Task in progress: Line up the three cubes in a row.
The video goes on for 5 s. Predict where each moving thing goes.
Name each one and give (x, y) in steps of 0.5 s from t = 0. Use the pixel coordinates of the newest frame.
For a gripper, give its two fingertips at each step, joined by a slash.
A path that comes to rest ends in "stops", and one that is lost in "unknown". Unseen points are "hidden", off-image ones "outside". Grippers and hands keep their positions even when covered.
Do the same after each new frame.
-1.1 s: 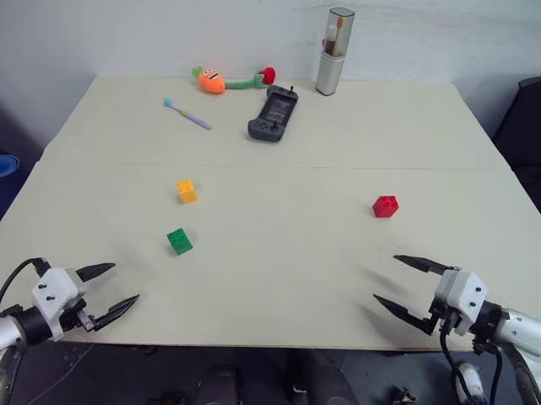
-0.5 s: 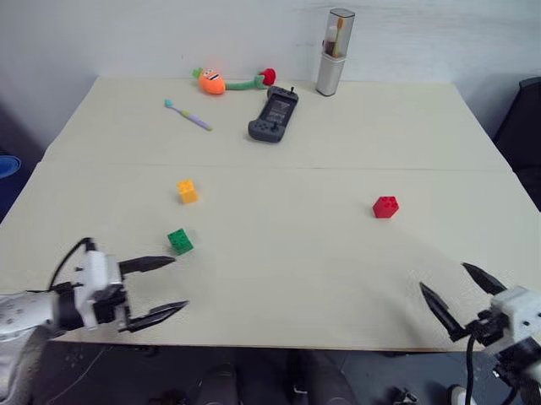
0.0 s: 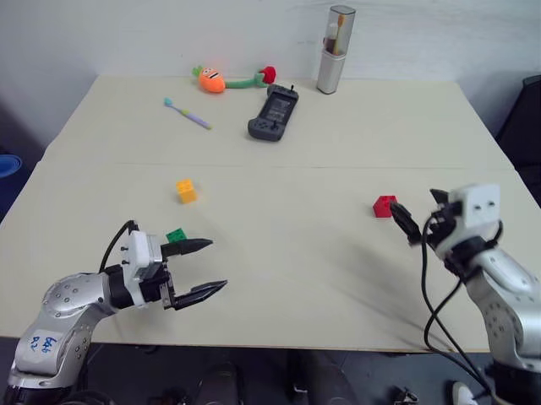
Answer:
red toy brick: (385, 207) (387, 206) (354, 230) (330, 250) (326, 255) stops
green toy brick: (179, 241) (179, 241) (180, 240) (181, 240) (181, 240) (182, 239) (182, 240) (213, 242) (274, 261) stops
left gripper: (214, 242)/(227, 281) (222, 241)/(237, 280) (220, 239)/(236, 279) (182, 247)/(202, 282) (121, 260)/(146, 288) (88, 266)/(115, 288) (169, 224)/(187, 248) (208, 234)/(217, 249) (276, 251)/(275, 269) (247, 247)/(250, 271) (219, 244)/(225, 273)
right gripper: (430, 190)/(391, 202) (399, 193)/(378, 201) (356, 218)/(347, 234) (338, 225)/(330, 252) (352, 211)/(340, 249) (358, 212)/(345, 256) (346, 225)/(338, 274) (364, 234)/(353, 282) (384, 251)/(373, 299) (380, 246)/(368, 294) (377, 242)/(364, 290)

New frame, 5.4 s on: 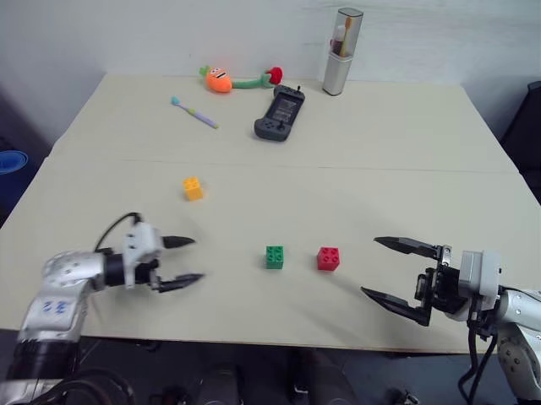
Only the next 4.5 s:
yellow toy brick: (193, 188) (195, 188) (194, 187) hidden hidden (200, 197) (202, 226) (223, 254) stops
left gripper: (196, 241)/(205, 275) (163, 216)/(188, 230) (161, 190)/(196, 188) (178, 183)/(219, 177) (187, 184)/(216, 180) (192, 193)/(207, 198) (199, 217)/(207, 235) (224, 244)/(225, 263) (230, 243)/(230, 264) (217, 240)/(213, 275)
right gripper: (374, 239)/(360, 287) (361, 230)/(347, 278) (353, 224)/(339, 270) (349, 215)/(335, 262) (350, 217)/(333, 262) (360, 223)/(342, 267) (370, 232)/(352, 277) (361, 243)/(349, 292) (360, 244)/(348, 293) (359, 247)/(350, 297)

